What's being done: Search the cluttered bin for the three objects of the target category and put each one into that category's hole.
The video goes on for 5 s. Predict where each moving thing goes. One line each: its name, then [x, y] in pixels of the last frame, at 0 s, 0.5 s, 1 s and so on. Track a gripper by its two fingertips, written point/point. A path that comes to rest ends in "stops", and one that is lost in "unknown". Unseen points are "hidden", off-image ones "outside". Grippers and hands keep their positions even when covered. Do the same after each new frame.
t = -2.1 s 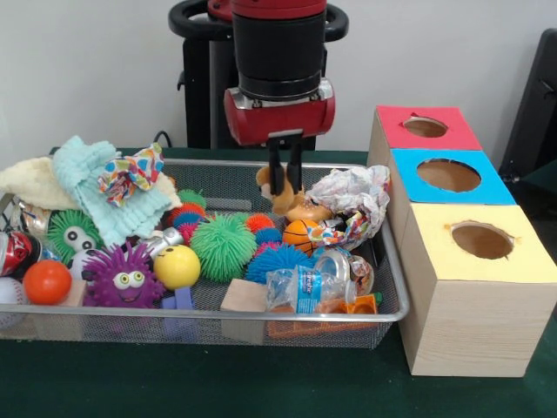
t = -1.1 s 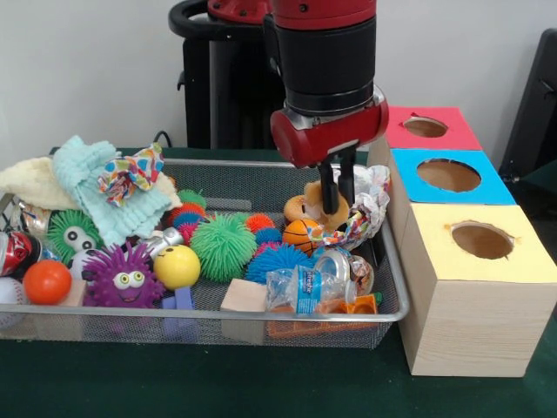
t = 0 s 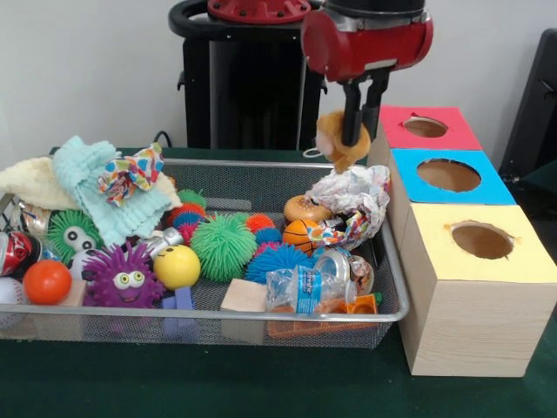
small brown plush bear: [343, 140] [344, 115] [319, 140] [291, 179] [303, 189] [328, 202] [353, 186] [392, 117] [400, 105] [364, 120] [341, 112]
gripper: [355, 143]/[355, 143] [361, 112]/[361, 112] [328, 148]/[328, 148] [308, 185]/[308, 185] [323, 190]/[323, 190] [351, 209]/[351, 209] [374, 198]/[374, 198] [406, 119]/[406, 119] [413, 91]/[413, 91] [351, 112]/[351, 112] [335, 110]/[335, 110]

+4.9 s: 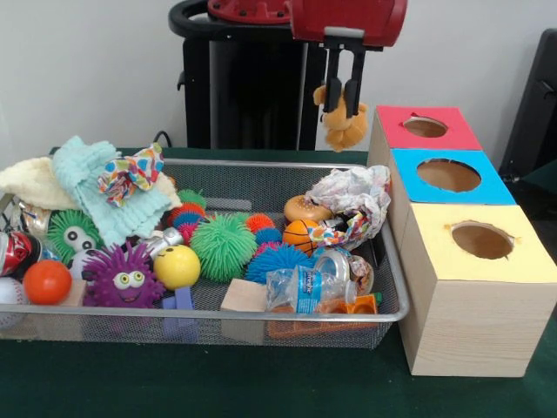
small brown plush bear: [342, 118] [339, 91] [336, 91] [358, 94] [381, 89] [375, 90] [365, 94] [364, 93] [368, 92] [377, 91] [385, 92]
gripper: [332, 113]/[332, 113] [332, 91]/[332, 91] [324, 89]/[324, 89] [351, 94]/[351, 94] [389, 85]/[389, 85] [378, 86]/[378, 86] [358, 92]/[358, 92] [358, 89]/[358, 89] [363, 89]/[363, 89] [373, 88]/[373, 88] [383, 89]/[383, 89]

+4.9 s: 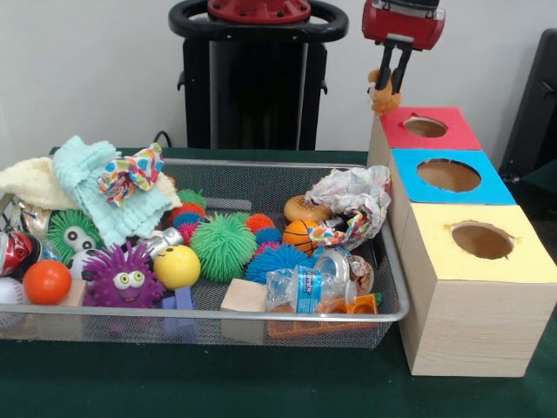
small brown plush bear: [384, 91] [391, 94] [396, 94] [404, 94] [413, 94] [421, 92] [429, 95] [438, 103] [444, 111] [436, 111] [423, 110]
gripper: [381, 88]/[381, 88] [387, 89]/[387, 89] [391, 88]/[391, 88] [397, 90]/[397, 90] [408, 89]/[408, 89] [416, 86]/[416, 86] [422, 88]/[422, 88] [430, 96]/[430, 96] [437, 103]/[437, 103] [431, 103]/[431, 103] [415, 99]/[415, 99]

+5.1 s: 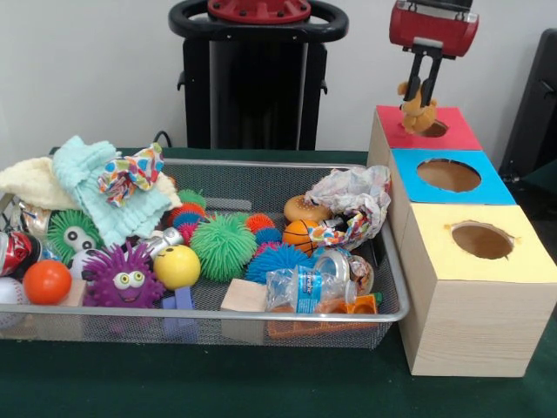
small brown plush bear: [418, 109] [415, 108] [414, 108] [413, 110] [413, 113] [419, 113] [434, 111] [433, 112] [408, 117] [399, 118] [399, 118]
gripper: [408, 100]/[408, 100] [405, 100]/[405, 100] [405, 100]/[405, 100] [405, 102]/[405, 102] [403, 106]/[403, 106] [410, 107]/[410, 107] [431, 104]/[431, 104] [429, 104]/[429, 104] [385, 116]/[385, 116] stops

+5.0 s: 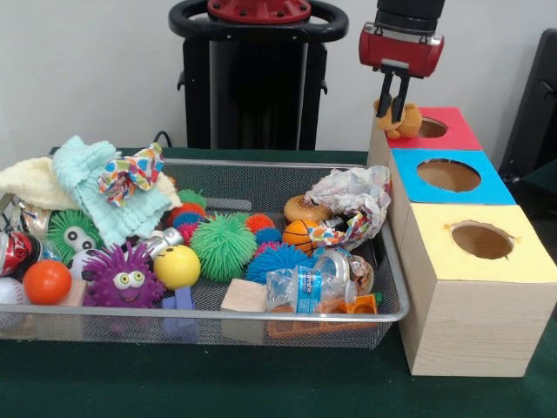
small brown plush bear: [399, 118] [405, 118] [412, 116] [420, 115] [421, 116] [422, 115] [422, 115] [422, 115] [422, 115] [423, 116] hidden
gripper: [382, 116]/[382, 116] [390, 114]/[390, 114] [399, 112]/[399, 112] [411, 110]/[411, 110] [410, 112]/[410, 112] [412, 111]/[408, 110] [423, 112]/[395, 107] [423, 112]/[395, 107] [421, 111]/[393, 106] [426, 112]/[397, 106] [430, 112]/[402, 107]

